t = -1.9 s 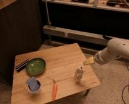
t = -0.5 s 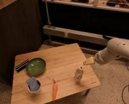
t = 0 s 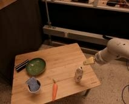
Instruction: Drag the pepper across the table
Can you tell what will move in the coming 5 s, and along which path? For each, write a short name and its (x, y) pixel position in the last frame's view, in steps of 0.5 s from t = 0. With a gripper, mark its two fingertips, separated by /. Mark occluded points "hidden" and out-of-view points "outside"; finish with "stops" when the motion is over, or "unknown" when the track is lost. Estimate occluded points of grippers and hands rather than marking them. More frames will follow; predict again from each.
robot's right gripper: (97, 65)/(83, 66) (97, 65)/(83, 66) (97, 65)/(83, 66) (97, 65)/(83, 65) (97, 65)/(83, 65) (97, 65)/(83, 65) (97, 65)/(83, 65) (97, 65)/(83, 65) (88, 54)/(74, 56) (79, 55)/(64, 60) (74, 66)/(59, 73)

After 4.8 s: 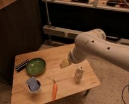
robot's right gripper: (76, 63)/(61, 69) (69, 72)/(54, 81) (66, 77)/(52, 86) (67, 78)/(52, 86) (65, 78)/(49, 83) (61, 79)/(45, 84) (58, 82)/(43, 87) (58, 86)/(43, 90) (59, 88)/(45, 91) (60, 89)/(46, 92) (60, 88)/(46, 91)

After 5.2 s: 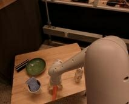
orange carrot: (55, 90) (55, 90) (55, 90) (55, 91) (55, 89) (55, 88) (54, 85) (53, 82) (53, 80) (54, 79) (55, 74)
robot's right gripper: (59, 88)/(47, 90) (58, 88)/(48, 90) (55, 88)/(50, 89) (53, 88)/(52, 88) (53, 87)/(52, 87) (52, 85)/(51, 85) (52, 83)/(50, 83) (51, 80)/(50, 80) (51, 78)/(50, 78) (52, 77)/(51, 77) (53, 73)/(52, 73)

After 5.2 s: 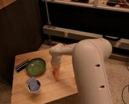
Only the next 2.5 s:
orange carrot: (56, 72) (56, 70) (56, 69) (56, 69) (57, 68) (58, 68)
robot's right gripper: (54, 70)/(53, 71) (54, 69)/(53, 69) (54, 68)/(53, 68) (54, 67)/(53, 67) (55, 67)/(54, 67) (56, 66)/(55, 66)

